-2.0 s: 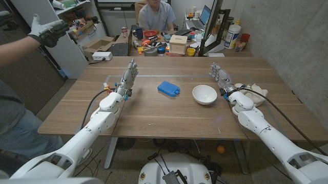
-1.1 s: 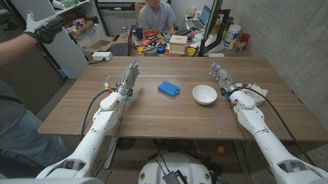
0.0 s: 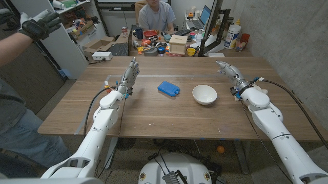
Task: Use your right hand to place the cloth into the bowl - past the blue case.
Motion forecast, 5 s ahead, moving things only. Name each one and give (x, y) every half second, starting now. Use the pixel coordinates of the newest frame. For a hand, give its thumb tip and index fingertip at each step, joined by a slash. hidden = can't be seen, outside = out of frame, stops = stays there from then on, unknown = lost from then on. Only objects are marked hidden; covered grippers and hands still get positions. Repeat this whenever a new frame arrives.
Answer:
left robot hand: (135, 58)/(138, 63) (136, 57)/(138, 62) (137, 57)/(139, 62) (138, 57)/(140, 62) (139, 57)/(141, 63) (139, 57)/(142, 63) (140, 58)/(142, 63) (141, 58)/(143, 63) (142, 58)/(144, 63) (143, 57)/(145, 64) (144, 58)/(146, 64)
right robot hand: (217, 61)/(216, 62) (221, 62)/(222, 62) (225, 65)/(227, 63) (228, 69)/(232, 65) (230, 73)/(235, 67) (231, 79)/(237, 70) (232, 85)/(238, 72) (234, 89)/(240, 75) (237, 93)/(243, 79) (240, 97)/(247, 85) (242, 98)/(248, 87)
gloved human hand on the right: (24, 14)/(48, 10) (25, 17)/(49, 12) (29, 20)/(50, 15) (32, 23)/(52, 18) (37, 27)/(58, 22) (42, 31)/(61, 23) (45, 34)/(65, 27) (51, 38)/(69, 31) (58, 42)/(76, 38) (66, 48)/(83, 45) (69, 50)/(84, 49)
gloved human hand on the left: (8, 10)/(14, 14) (9, 10)/(15, 14) (10, 10)/(16, 14) (11, 11)/(16, 14) (12, 11)/(17, 14) (12, 11)/(17, 15) (13, 11)/(18, 15) (12, 11)/(18, 15) (12, 10)/(18, 14) (13, 11)/(19, 15) (15, 13)/(20, 17)

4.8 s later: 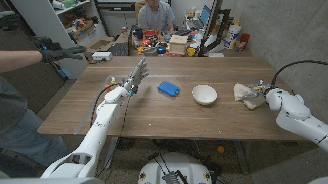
cream cloth: (250, 96) (249, 96) (248, 97) (246, 96) (247, 92) (250, 85) (246, 81) (234, 79) (225, 80) (217, 83) (211, 87)
right robot hand: (241, 98)/(248, 87) (242, 98)/(247, 89) (243, 97)/(246, 90) (243, 95)/(243, 88) (246, 91)/(245, 83) (250, 84)/(249, 76) (247, 79)/(245, 71) (237, 77)/(233, 69) (228, 79)/(224, 70) (219, 82)/(215, 71) (213, 86)/(209, 76)
gloved human hand on the right: (69, 50)/(86, 48) (69, 52)/(82, 53) (70, 54)/(78, 59) (65, 50)/(73, 56) (57, 43)/(66, 47) (45, 33)/(53, 37) (34, 27)/(43, 31) (27, 25)/(36, 29) (24, 26)/(34, 31) (24, 29)/(34, 34) (26, 34)/(36, 39)
gloved human hand on the left: (14, 12)/(20, 16) (16, 13)/(21, 17) (17, 15)/(22, 18) (17, 15)/(23, 19) (16, 15)/(21, 18) (11, 10)/(18, 14) (5, 7)/(11, 12) (2, 7)/(8, 12) (2, 9)/(8, 14) (3, 10)/(9, 15) (5, 12)/(12, 16)
bare human hand on the left: outside outside outside outside outside outside (162, 18)/(164, 20) (160, 5)/(162, 4) (151, 2)/(152, 1) (144, 3)/(143, 1) (144, 4)/(143, 2)
bare human hand on the right: outside outside outside outside outside outside outside outside outside (167, 32)/(169, 34) (159, 21)/(158, 23)

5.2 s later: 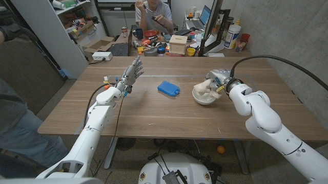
cream cloth: (208, 89) (206, 91) (203, 93) (201, 95) stops
right robot hand: (211, 88)/(206, 78) (207, 90)/(203, 81) (203, 92)/(199, 84) (199, 94)/(196, 87) (197, 94)/(195, 86) (196, 94)/(194, 85) (195, 94)/(194, 84) (197, 90)/(193, 81) (196, 85)/(193, 76) (195, 76)/(194, 67) (193, 65)/(195, 55)
gloved human hand on the right: (27, 36)/(37, 41) (29, 38)/(39, 44) (31, 41)/(41, 47) (33, 43)/(44, 50) (33, 41)/(44, 45) (33, 38)/(45, 40) (33, 35)/(45, 35) (30, 30)/(42, 30) (26, 22)/(38, 21) (22, 11)/(34, 9) (19, 7)/(32, 3)
gloved human hand on the left: (6, 12)/(13, 16) (7, 12)/(14, 17) (8, 13)/(15, 17) (9, 13)/(16, 18) (8, 12)/(16, 17) (7, 11)/(15, 16) (6, 10)/(14, 15) (5, 7)/(13, 12) (6, 15)/(14, 20) (9, 20)/(17, 26) (10, 20)/(18, 26)
bare human hand on the left: (144, 5)/(143, 3) (147, 5)/(146, 4) (149, 6)/(150, 4) (152, 6)/(153, 5) (153, 8)/(154, 7) (153, 10)/(154, 10) (153, 12)/(155, 13) (152, 11)/(153, 12) (151, 11)/(153, 12) (153, 11)/(155, 12) (155, 11)/(158, 11)
bare human hand on the right: (156, 17)/(154, 19) (157, 15)/(155, 17) (157, 13)/(155, 16) (158, 11)/(156, 14) (161, 13)/(159, 15) (164, 15)/(161, 17) (167, 17)/(164, 18) (166, 17)/(164, 18) (165, 14)/(163, 16) (164, 13)/(161, 14) (163, 10)/(160, 12)

